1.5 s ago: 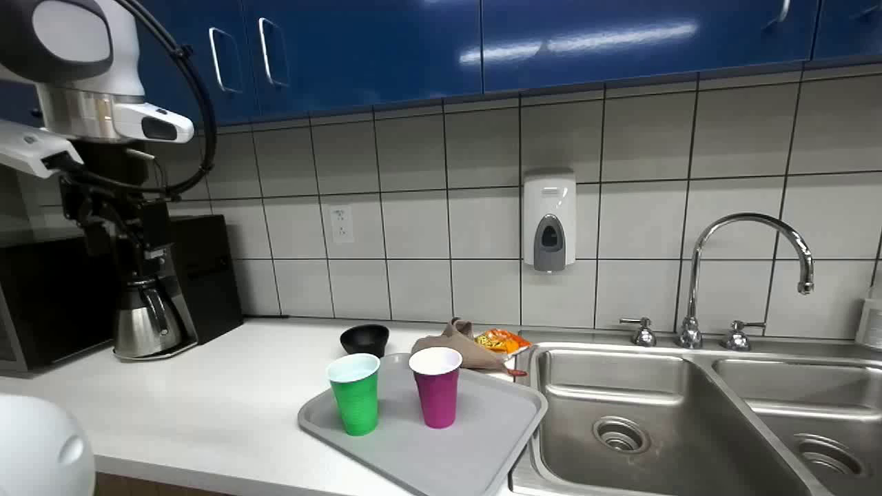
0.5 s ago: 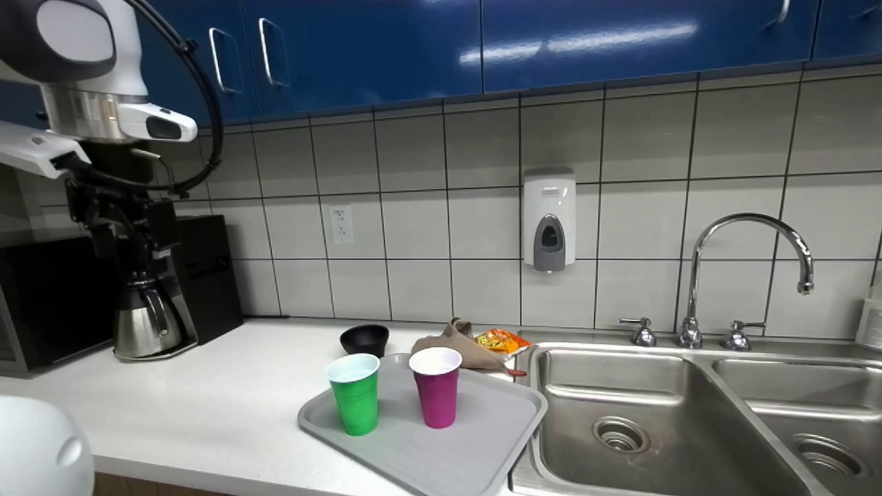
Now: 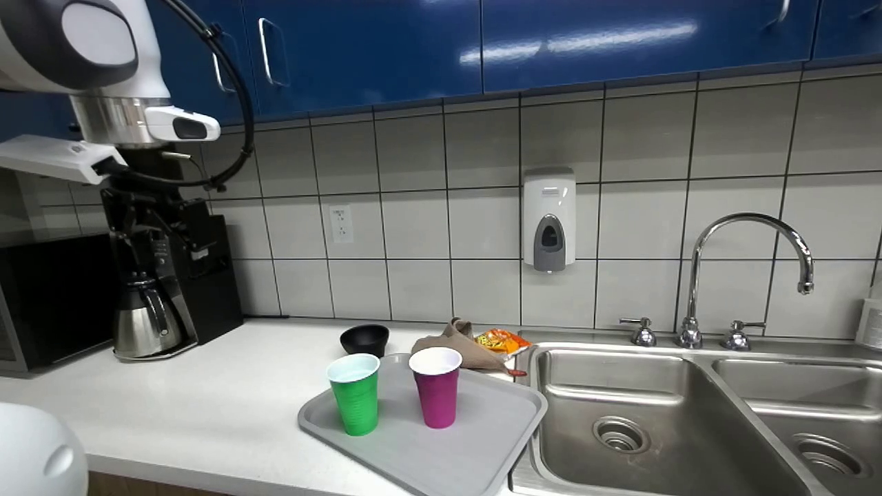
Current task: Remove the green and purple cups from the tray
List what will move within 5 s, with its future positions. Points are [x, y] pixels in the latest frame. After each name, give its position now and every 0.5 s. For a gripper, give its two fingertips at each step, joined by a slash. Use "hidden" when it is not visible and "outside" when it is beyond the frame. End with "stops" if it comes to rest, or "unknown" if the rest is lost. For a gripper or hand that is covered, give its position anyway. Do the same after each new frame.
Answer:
gripper: [201, 271]/[150, 262] [237, 273]/[190, 263] [279, 282]/[234, 272] [304, 296]/[259, 286] [321, 317]/[276, 308] [337, 331]/[293, 325] [345, 338]/[301, 333] [345, 338]/[301, 333] [348, 340]/[305, 335] [354, 352]/[311, 349] [358, 364]/[317, 362]

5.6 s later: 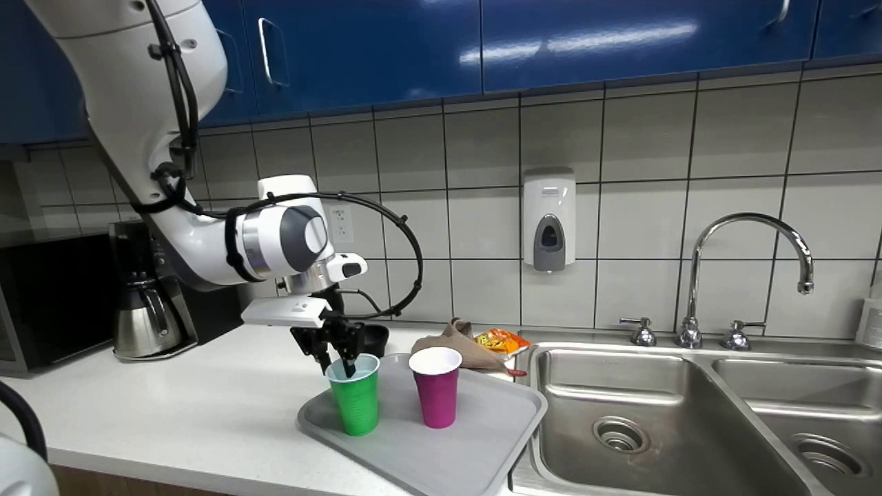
green cup: [356, 393] [360, 391] [357, 384] [343, 369] [319, 361] [296, 363] [280, 365] stops
gripper: [351, 373]/[328, 373] [345, 375]/[343, 375] [343, 370]/[342, 369] [328, 353]/[327, 353] [304, 347]/[302, 347] [281, 350]/[280, 350] [264, 351]/[262, 351] [264, 351]/[261, 351] [281, 347]/[256, 350] [286, 334]/[250, 337] [285, 307]/[250, 310]

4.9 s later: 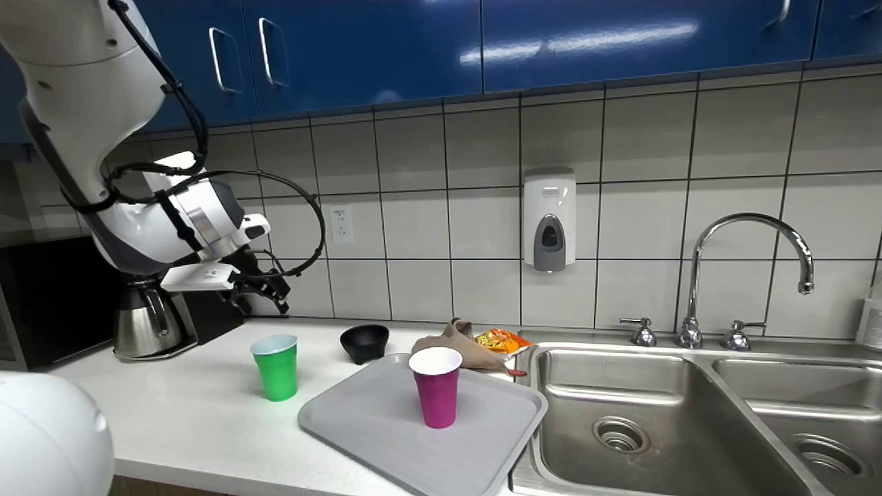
gripper: [285, 311]/[250, 313] [299, 296]/[265, 299] [331, 298]/[297, 301] [362, 300]/[328, 303] [387, 305]/[353, 307] [409, 319]/[375, 319] [422, 333]/[388, 331] [428, 348]/[394, 346] [433, 365]/[399, 362] [433, 381]/[401, 373] [437, 381]/[411, 372]

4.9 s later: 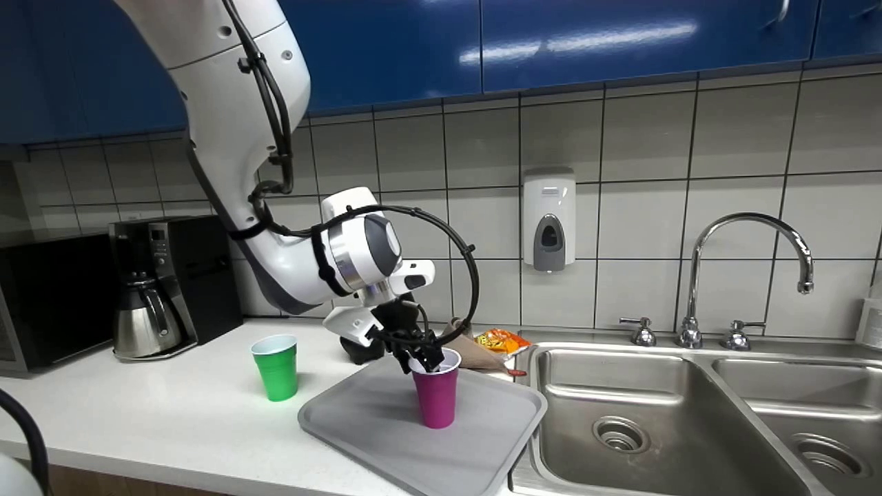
purple cup: [436, 386] [438, 386] [436, 387] [429, 379] [410, 362] [381, 354] [352, 356] [332, 356] [318, 354] [304, 358] [290, 362]
gripper: [437, 381]/[409, 372] [432, 380]/[421, 376] [426, 378]/[425, 378] [421, 372]/[421, 372] [402, 352]/[401, 351] [371, 345]/[370, 344] [342, 347]/[342, 347] [320, 352]/[320, 352] [311, 349]/[310, 349] [294, 344]/[293, 343] [282, 352]/[281, 352]

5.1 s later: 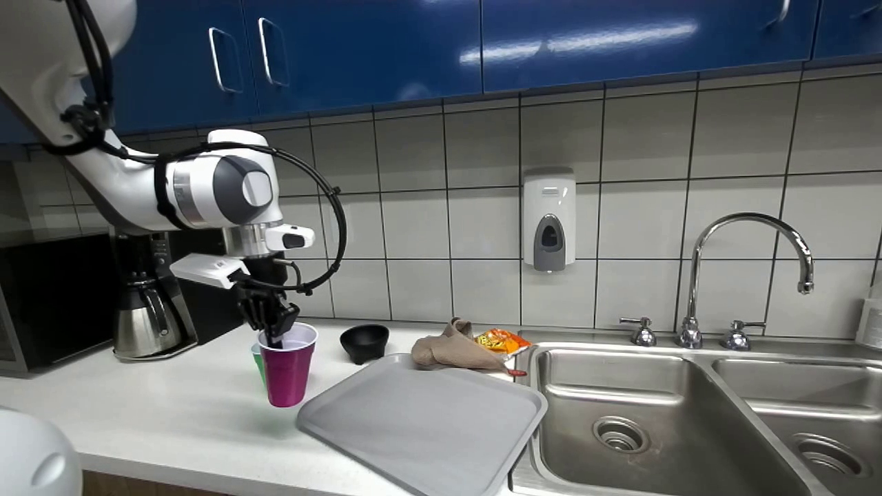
purple cup: [287, 364] [263, 366] [250, 375] [247, 384] [247, 393] [245, 398] [241, 401] stops
gripper: [277, 353]/[276, 353] [253, 356]/[252, 355] [237, 363]/[236, 363] [235, 375]/[234, 375] [235, 386]/[234, 386] [230, 389]/[230, 389] [236, 390]/[215, 389] [246, 371]/[204, 370] [263, 360]/[222, 358] [270, 351]/[230, 348] [270, 349]/[230, 346]

